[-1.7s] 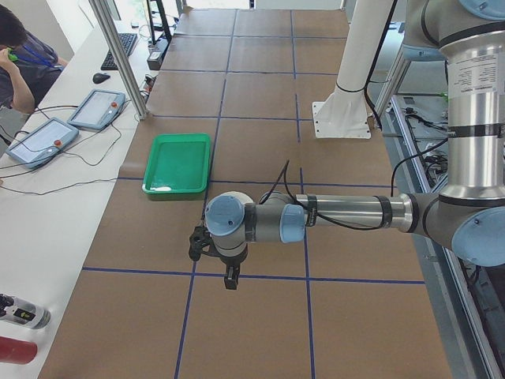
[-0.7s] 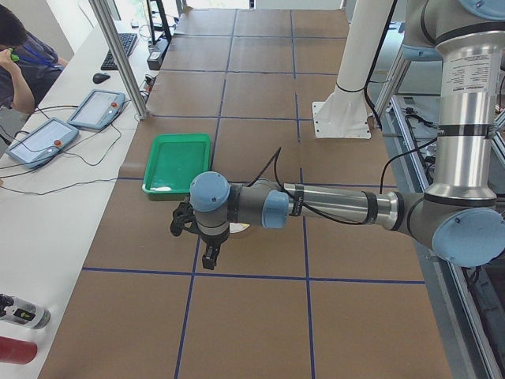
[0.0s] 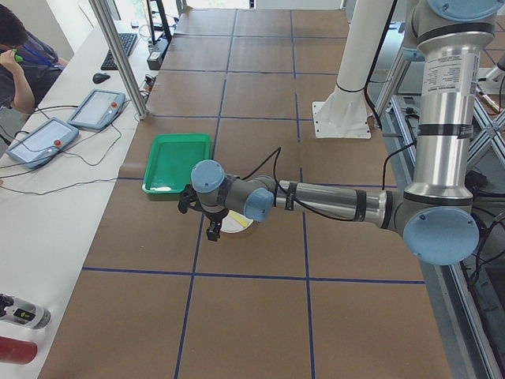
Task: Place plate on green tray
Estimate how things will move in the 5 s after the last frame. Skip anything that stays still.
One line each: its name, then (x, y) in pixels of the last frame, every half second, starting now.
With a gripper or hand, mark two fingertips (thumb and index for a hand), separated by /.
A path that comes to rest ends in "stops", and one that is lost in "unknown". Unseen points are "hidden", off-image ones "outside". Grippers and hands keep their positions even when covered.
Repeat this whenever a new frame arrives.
white plate with yellow spoon: (233, 212) (233, 212) (233, 212) (233, 212) (233, 212) (233, 212) (231, 211) (229, 209) (222, 195) (214, 178) (203, 170)
human hand: (9, 52)/(15, 50) (9, 52)/(16, 50) (9, 53)/(16, 50) (11, 53)/(19, 51) (15, 54)/(24, 52) (19, 54)/(29, 53) (16, 53)/(25, 51) (11, 52)/(19, 48) (8, 51)/(14, 47) stops
robot's left gripper: (216, 236)/(224, 212) (220, 242)/(226, 220) (219, 242)/(225, 222) (220, 237)/(223, 223) (220, 237)/(223, 224) (223, 235)/(226, 224) (226, 230)/(226, 229) (222, 227)/(222, 226) (222, 220)/(222, 219) (212, 203)/(212, 202) (198, 180)/(198, 179)

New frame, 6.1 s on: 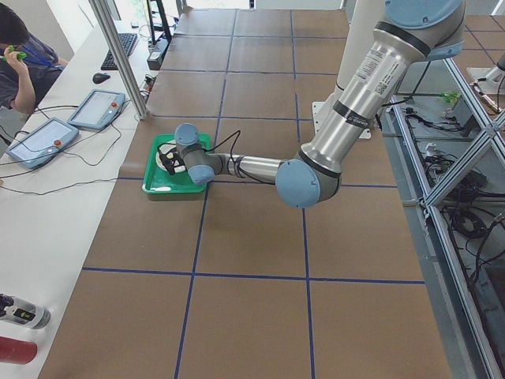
human hand: (7, 50)/(13, 47) (8, 50)/(14, 47) (10, 51)/(15, 47) (11, 51)/(16, 47) (12, 52)/(18, 47) (13, 52)/(19, 47) (13, 52)/(19, 47) (14, 52)/(19, 47) (16, 52)/(21, 47) (18, 52)/(24, 47) (20, 52)/(26, 47)
robot's left gripper: (187, 170)/(187, 169) (190, 174)/(185, 164) (192, 173)/(184, 154) (191, 167)/(189, 146) (183, 181)/(192, 161) (178, 219)/(194, 199) (202, 269)/(214, 243) (221, 281)/(229, 253) (230, 289)/(234, 260) (232, 285)/(235, 256) (232, 285)/(234, 256)

